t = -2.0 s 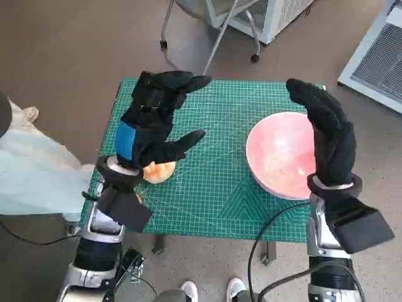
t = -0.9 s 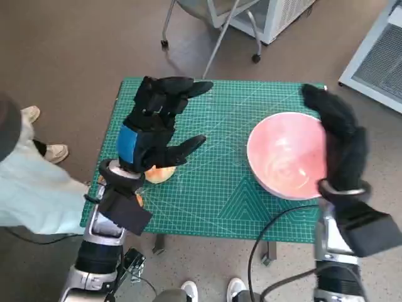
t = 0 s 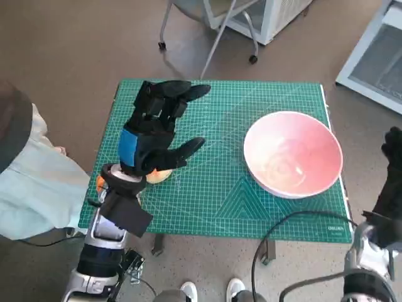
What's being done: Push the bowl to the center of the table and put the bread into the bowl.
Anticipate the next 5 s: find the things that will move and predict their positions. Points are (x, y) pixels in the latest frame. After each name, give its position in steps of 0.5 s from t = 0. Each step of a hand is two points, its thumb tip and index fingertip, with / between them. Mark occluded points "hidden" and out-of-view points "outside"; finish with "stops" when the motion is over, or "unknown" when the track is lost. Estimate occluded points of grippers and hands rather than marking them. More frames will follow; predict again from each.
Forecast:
pink bowl: (295, 155) (295, 155) (295, 155) (276, 152) (256, 150) (236, 147) (228, 146) stops
left black robot hand: (203, 140)/(210, 87) (203, 140)/(209, 89) (196, 143)/(200, 89) (183, 145)/(182, 91) (171, 151)/(167, 97) (159, 157)/(153, 102) (126, 169)/(125, 116) (85, 181)/(94, 129) (85, 194)/(110, 149) (97, 201)/(127, 162) (107, 210)/(141, 177)
right black robot hand: (401, 159)/(394, 130) (401, 154)/(386, 139) (381, 143)/(353, 131) (359, 130)/(330, 120) (339, 117)/(311, 110) (318, 104)/(291, 100) (322, 85)/(294, 80) (342, 67)/(307, 52) (335, 83)/(293, 57) (328, 91)/(289, 62) (325, 98)/(288, 68)

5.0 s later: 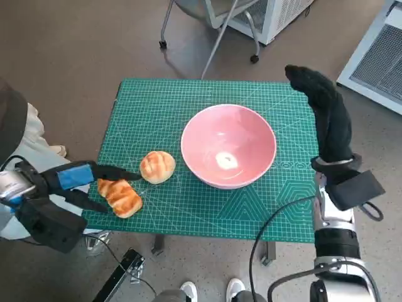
long bread roll: (120, 193) (120, 191) (117, 190) (116, 179) (128, 145) (184, 123) (225, 133) (224, 140) (222, 147) (220, 154) (229, 152)
left black robot hand: (107, 210)/(141, 177) (112, 209)/(143, 181) (114, 205)/(138, 188) (112, 196)/(137, 176) (117, 162)/(145, 135) (170, 143)/(199, 111) (215, 151)/(249, 129) (207, 147)/(243, 123) (199, 144)/(237, 118) (191, 140)/(231, 112) (154, 161)/(190, 137)
right black robot hand: (325, 98)/(288, 68) (326, 103)/(290, 72) (329, 105)/(295, 74) (330, 105)/(296, 74) (330, 106)/(296, 75) (333, 106)/(298, 75) (335, 107)/(301, 75) (337, 108)/(303, 76) (339, 109)/(305, 77) (341, 109)/(307, 78) (336, 111)/(302, 80)

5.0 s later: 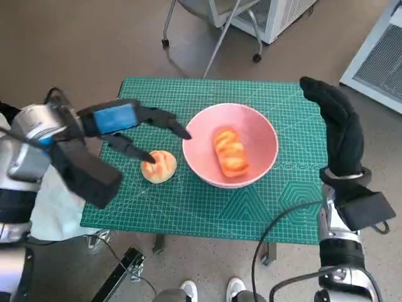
round bread bun: (158, 167) (158, 167) (158, 167) (157, 166) (156, 162) (155, 159) (157, 132) (182, 102) (208, 122) (211, 143) (208, 158)
left black robot hand: (154, 161)/(190, 137) (143, 169)/(177, 143) (145, 174)/(176, 150) (148, 180)/(176, 159) (150, 178)/(178, 157) (152, 172)/(175, 154) (155, 146)/(175, 121) (180, 120)/(204, 91) (202, 140)/(232, 117) (206, 143)/(240, 116) (207, 141)/(243, 117)

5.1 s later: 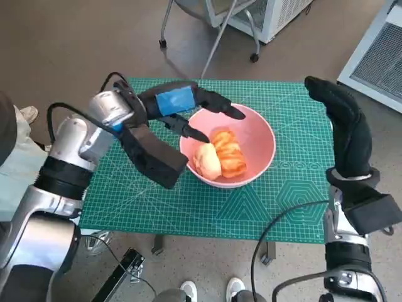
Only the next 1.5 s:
left black robot hand: (208, 141)/(244, 117) (209, 121)/(233, 82) (197, 121)/(215, 80) (187, 117)/(205, 81)
right black robot hand: (341, 111)/(307, 79) (345, 101)/(311, 68) (345, 97)/(312, 63) (344, 96)/(310, 62)

